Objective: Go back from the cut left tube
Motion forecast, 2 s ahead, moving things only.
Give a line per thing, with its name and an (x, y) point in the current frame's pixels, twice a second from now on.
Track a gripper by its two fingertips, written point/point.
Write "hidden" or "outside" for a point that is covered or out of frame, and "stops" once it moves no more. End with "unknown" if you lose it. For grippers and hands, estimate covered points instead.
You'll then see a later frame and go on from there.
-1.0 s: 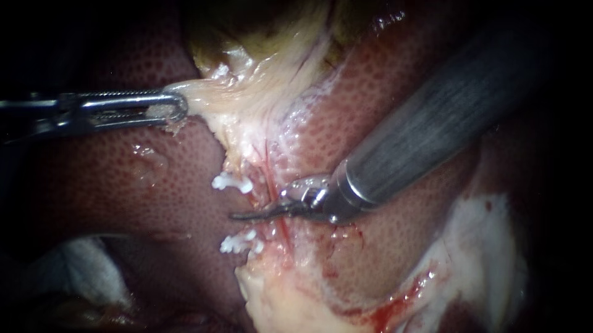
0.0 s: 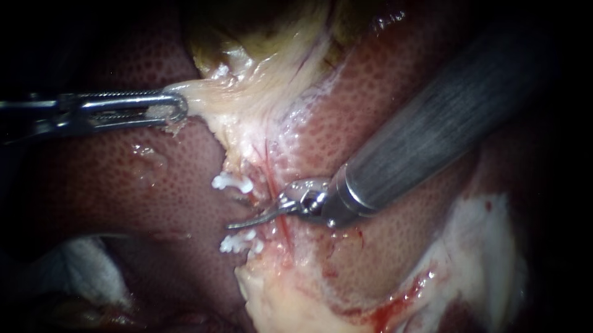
green gallbladder with pale neck: (267, 67) (268, 67) (268, 67) (272, 65) (278, 61)
white surgical clip: (233, 182) (234, 182) (235, 182) (245, 183) (262, 186)
pair of white surgical clips: (240, 242) (241, 242) (242, 242) (246, 242) (253, 241)
left gripper: (184, 100)/(186, 110) (186, 101)/(188, 110) (187, 101)/(189, 111) (211, 112)/(212, 121) (257, 131)/(258, 140)
right gripper: (226, 226)/(228, 228) (277, 204)/(281, 222) (329, 183)/(333, 217) (360, 170)/(366, 214) (361, 170)/(367, 215)

